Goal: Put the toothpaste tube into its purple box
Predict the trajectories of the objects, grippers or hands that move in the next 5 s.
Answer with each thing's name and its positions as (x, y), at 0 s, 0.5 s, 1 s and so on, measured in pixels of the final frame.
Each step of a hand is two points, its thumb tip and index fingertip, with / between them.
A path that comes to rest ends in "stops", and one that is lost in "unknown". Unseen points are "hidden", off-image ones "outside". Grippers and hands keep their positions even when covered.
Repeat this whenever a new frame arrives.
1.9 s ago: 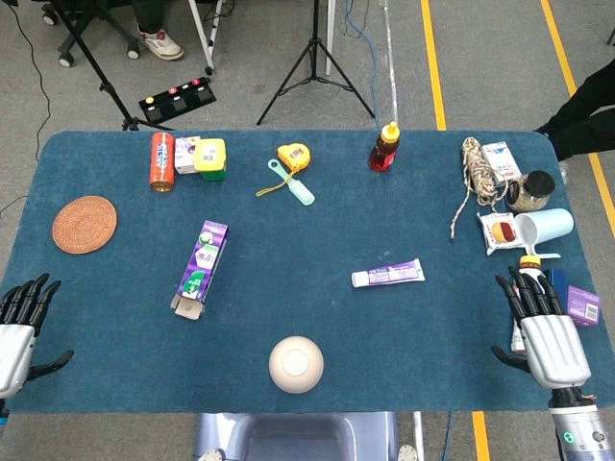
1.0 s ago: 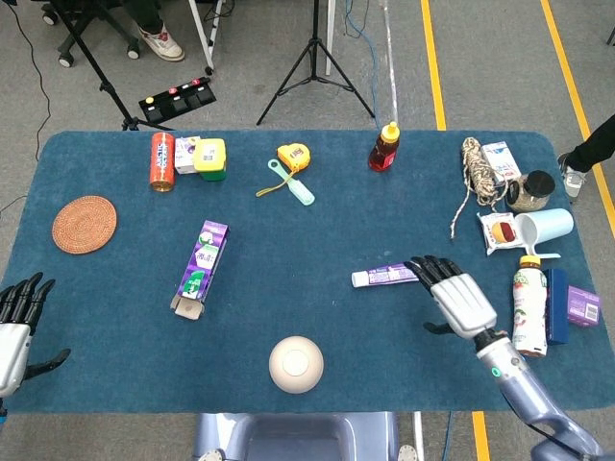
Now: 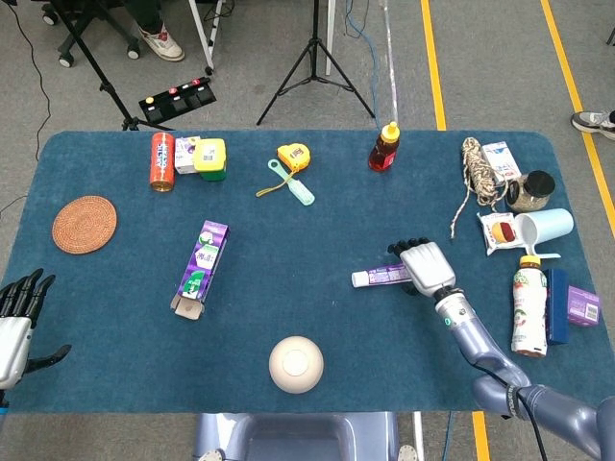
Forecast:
purple toothpaste tube: (388, 274) (388, 274) (387, 275) (386, 275) (389, 276) (405, 262) (416, 256) (418, 256) (424, 255) stops
purple toothpaste box: (201, 268) (201, 268) (201, 268) (201, 268) (201, 268) (201, 268) (201, 268) (201, 268) (201, 268) (212, 268) (215, 268)
left robot hand: (71, 347)/(55, 276) (70, 346)/(54, 276) (71, 347)/(56, 276) (75, 347)/(61, 277) (81, 332)/(73, 262) (138, 275)/(140, 239) (188, 244)/(196, 230) (204, 250)/(212, 239) (204, 258)/(218, 249) (208, 255)/(228, 246) (206, 245)/(217, 230)
right robot hand: (404, 287)/(389, 250) (400, 286)/(387, 255) (400, 285)/(391, 259) (400, 285)/(391, 260) (403, 285)/(395, 260) (418, 273)/(412, 248) (428, 266)/(423, 241) (430, 267)/(425, 242) (436, 265)/(432, 241) (440, 264)/(437, 240) (440, 264)/(437, 240)

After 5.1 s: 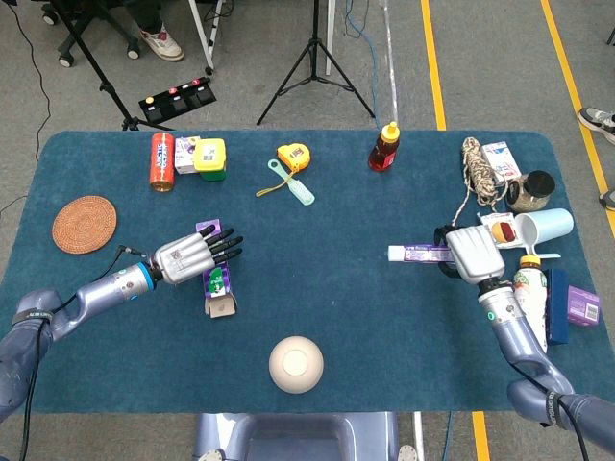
purple toothpaste tube: (429, 254) (429, 254) (426, 258) (409, 266) (383, 266) (360, 265) (352, 266) (347, 269) (346, 272) (346, 267) (338, 269)
purple toothpaste box: (215, 268) (214, 267) (208, 259) (208, 250) (222, 250) (262, 260) (267, 259) (273, 259) (280, 260) (289, 264) (301, 266)
left robot hand: (205, 242)/(214, 227) (203, 244)/(221, 229) (193, 240)/(211, 225) (188, 235)/(203, 212) (204, 245)/(219, 213) (243, 259)/(258, 224) (248, 259)/(262, 224) (255, 262)/(265, 227) (266, 273)/(267, 229) (276, 279)/(274, 234) (287, 281)/(284, 237)
right robot hand: (439, 264)/(436, 240) (439, 265)/(436, 241) (437, 269)/(434, 245) (420, 276)/(416, 253) (395, 275)/(391, 252) (372, 275)/(369, 252) (366, 276)/(362, 253) (361, 279)/(358, 256) (359, 281)/(360, 260) (359, 278)/(360, 257) (354, 283)/(352, 260)

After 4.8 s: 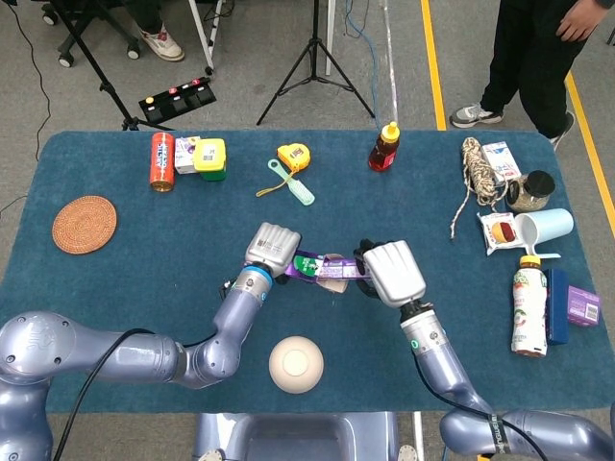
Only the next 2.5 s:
purple toothpaste tube: (345, 268) (329, 271) hidden hidden hidden hidden
purple toothpaste box: (297, 264) (307, 268) (312, 261) (308, 254) (280, 253) (299, 258)
left robot hand: (283, 279)/(280, 235) (293, 283)/(291, 239) (297, 277)/(297, 232) (293, 271)/(293, 226) (261, 266)/(261, 218) (266, 268)/(271, 199)
right robot hand: (357, 279)/(358, 259) (350, 287)/(343, 261) (370, 265)/(363, 216) (398, 247)/(392, 182) (445, 250)/(441, 188) (451, 257)/(446, 197)

